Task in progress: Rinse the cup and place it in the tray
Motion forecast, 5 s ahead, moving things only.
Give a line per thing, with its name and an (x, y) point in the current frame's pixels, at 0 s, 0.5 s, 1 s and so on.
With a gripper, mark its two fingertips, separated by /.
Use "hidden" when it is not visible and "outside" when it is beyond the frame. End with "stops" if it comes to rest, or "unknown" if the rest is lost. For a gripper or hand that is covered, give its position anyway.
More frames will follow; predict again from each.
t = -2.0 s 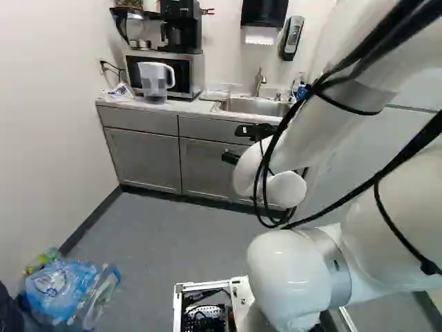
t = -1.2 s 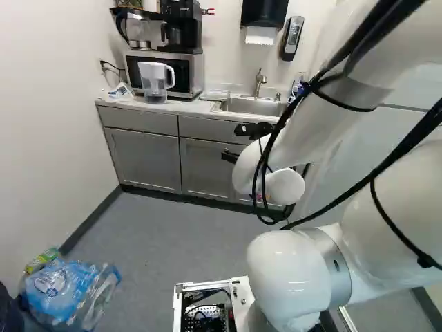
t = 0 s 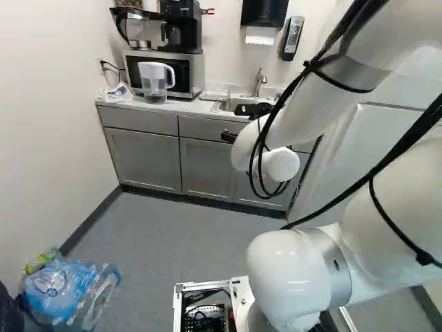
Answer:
black robot gripper: (224, 132)/(251, 135) (224, 126)/(251, 129) (224, 119)/(251, 122) (224, 112)/(251, 114) (224, 105)/(251, 107) (224, 99)/(251, 101) (224, 93)/(251, 95) (224, 87)/(251, 89) (225, 81)/(252, 83) (225, 74)/(252, 77) (226, 68)/(253, 70)

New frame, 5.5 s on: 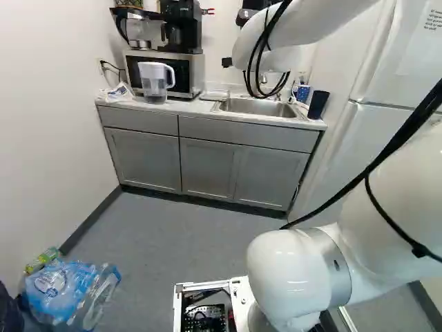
metal faucet lever: (260, 73) (260, 73) (260, 73) (258, 73) (251, 73) (243, 72) (233, 72) (222, 72) (210, 72) (198, 73) (198, 74)

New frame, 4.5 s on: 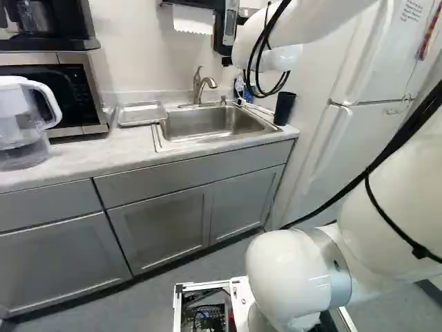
black robot gripper: (226, 62)/(253, 64) (226, 62)/(253, 64) (226, 62)/(253, 64) (223, 62)/(250, 64) (218, 62)/(244, 64) (213, 63)/(237, 65) (208, 66)/(232, 68) (204, 69)/(226, 71) (200, 72)/(221, 74) (197, 71)/(218, 73) (197, 71)/(217, 73)

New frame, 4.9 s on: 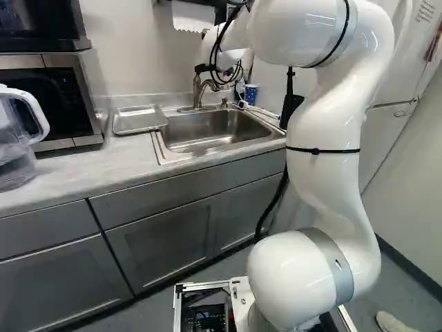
black robot gripper: (197, 71)/(217, 73) (198, 71)/(218, 73) (198, 68)/(218, 71) (198, 67)/(219, 69) (198, 66)/(219, 68) (198, 66)/(219, 69) (198, 67)/(221, 71) (198, 73)/(223, 77) (199, 82)/(226, 86) (200, 93)/(229, 97) (201, 99)/(231, 103)

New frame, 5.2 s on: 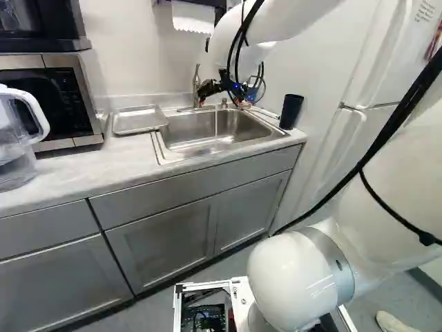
black robot gripper: (202, 101)/(232, 105) (202, 99)/(233, 104) (202, 97)/(233, 102) (203, 94)/(234, 101) (205, 91)/(236, 98) (210, 86)/(241, 94) (218, 84)/(247, 92) (222, 81)/(250, 88) (224, 80)/(251, 87) (227, 81)/(253, 89) (233, 84)/(258, 92)

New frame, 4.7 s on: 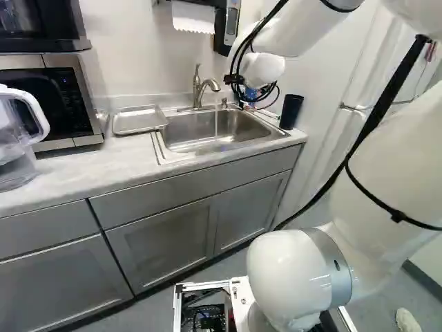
black robot gripper: (229, 82)/(255, 90) (235, 85)/(260, 93) (243, 88)/(266, 96) (252, 91)/(273, 99) (260, 95)/(280, 104) (266, 99)/(284, 108) (271, 101)/(286, 111) (273, 102)/(289, 112) (277, 102)/(292, 111) (281, 101)/(296, 110) (284, 100)/(300, 109)

